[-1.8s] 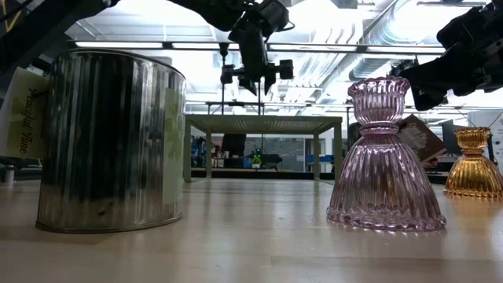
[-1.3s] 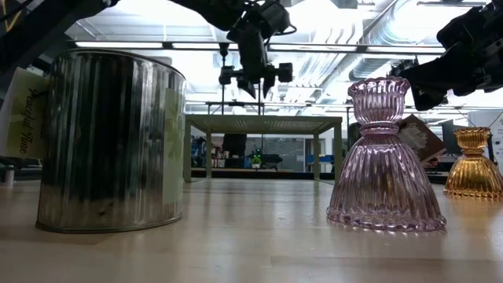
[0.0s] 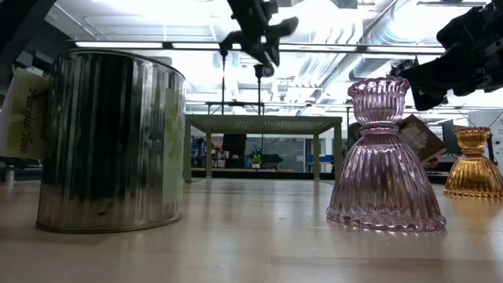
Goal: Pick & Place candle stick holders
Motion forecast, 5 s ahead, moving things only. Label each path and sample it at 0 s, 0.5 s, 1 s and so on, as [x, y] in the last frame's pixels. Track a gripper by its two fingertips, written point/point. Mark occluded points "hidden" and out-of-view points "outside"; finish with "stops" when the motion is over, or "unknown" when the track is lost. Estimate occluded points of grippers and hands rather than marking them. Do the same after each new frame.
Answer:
robot's left gripper: [269, 66]/[277, 65] [272, 49]/[278, 46] [256, 43]/[261, 37] [207, 32]/[211, 24] [177, 34]/[179, 23] [170, 64]/[172, 55] [172, 60]/[172, 53] stops
robot's right gripper: [399, 77]/[399, 77] [399, 77]/[399, 77] [401, 76]/[400, 76] [400, 72]/[400, 73] [400, 43]/[399, 43] [388, 59]/[388, 59] [382, 92]/[382, 92] [383, 103]/[383, 103] [383, 102]/[383, 102] [381, 97]/[381, 97] [383, 108]/[387, 115]

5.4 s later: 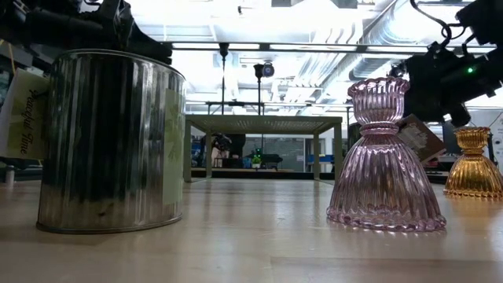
black metal candlestick holder: hidden hidden hidden hidden hidden hidden [392, 90] [354, 69] [319, 71] [304, 79] [301, 83]
robot's right gripper: [385, 112]/[395, 118] [393, 120]/[407, 122] [393, 125]/[407, 127] [388, 127]/[403, 130] [392, 130]/[395, 130] [385, 123]/[385, 123] [377, 87]/[377, 87] [346, 50]/[346, 50] [309, 65]/[309, 65] [296, 66]/[296, 66] [297, 72]/[297, 73]

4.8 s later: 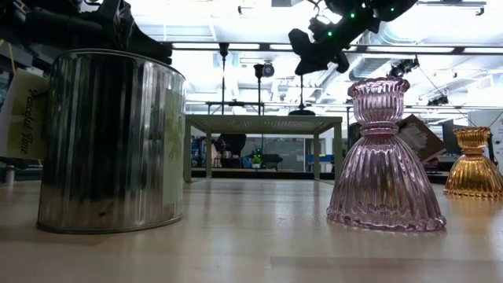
robot's right gripper: [296, 73]/[296, 73] [294, 77]/[294, 77] [291, 81]/[291, 81] [294, 81]/[294, 81] [293, 81]/[293, 81] [291, 85]/[291, 85] [291, 86]/[292, 86] [293, 91]/[295, 91] [289, 90]/[299, 92] [309, 75]/[321, 81] [334, 64]/[346, 74]

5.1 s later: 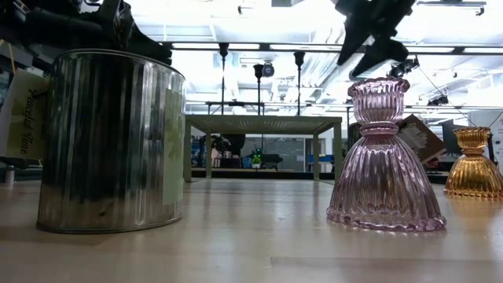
silver tin candle with orange label and brown tag: [387, 160] [387, 160] [387, 160] [387, 160] [387, 160] [387, 160] [387, 160] [369, 131] [345, 94] [329, 70] [323, 65]
robot's left gripper: [172, 59]/[172, 52] [172, 59]/[172, 52] [172, 59]/[172, 52] [172, 59]/[172, 52] [172, 60]/[172, 52] [172, 59]/[172, 52] [170, 64]/[171, 57] [170, 66]/[170, 59] stops
robot's right gripper: [338, 66]/[351, 76] [362, 74]/[382, 96] [385, 66]/[397, 92] [373, 92]/[404, 115] [359, 113]/[394, 129] [357, 136]/[396, 146] [357, 150]/[397, 156] [361, 144]/[404, 152] [345, 95]/[384, 107] [313, 38]/[336, 65] [312, 44]/[332, 64]

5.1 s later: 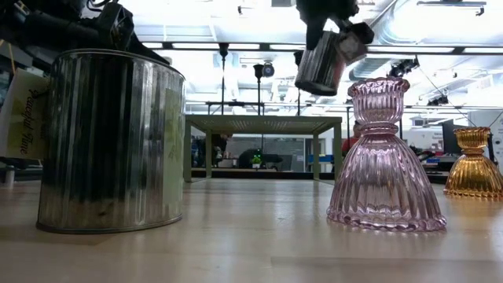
silver tin candle with orange label and brown tag: [321, 64] [324, 78] [321, 90] [311, 95] [310, 96] stops
robot's right gripper: [310, 49]/[332, 67] [310, 70]/[338, 80] [306, 85]/[335, 93] [295, 90]/[324, 100] [294, 91]/[324, 101] [293, 92]/[322, 101] [289, 90]/[317, 99] [288, 88]/[318, 98] [294, 80]/[325, 89] [323, 63]/[346, 69] [337, 91]/[338, 91]

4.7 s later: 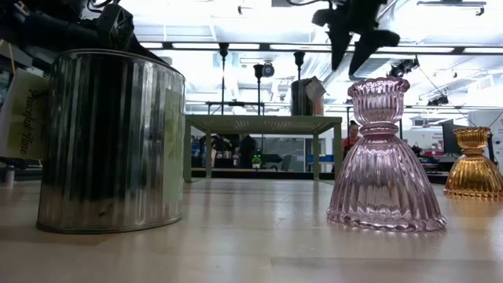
robot's right gripper: [334, 73]/[347, 77] [338, 99]/[338, 99] [324, 103]/[324, 103] [318, 98]/[318, 98] [322, 102]/[322, 102] [297, 101]/[297, 101] [301, 103]/[301, 103] [297, 101]/[297, 101] [293, 104]/[293, 104] [297, 106]/[297, 106] [294, 98]/[294, 98]

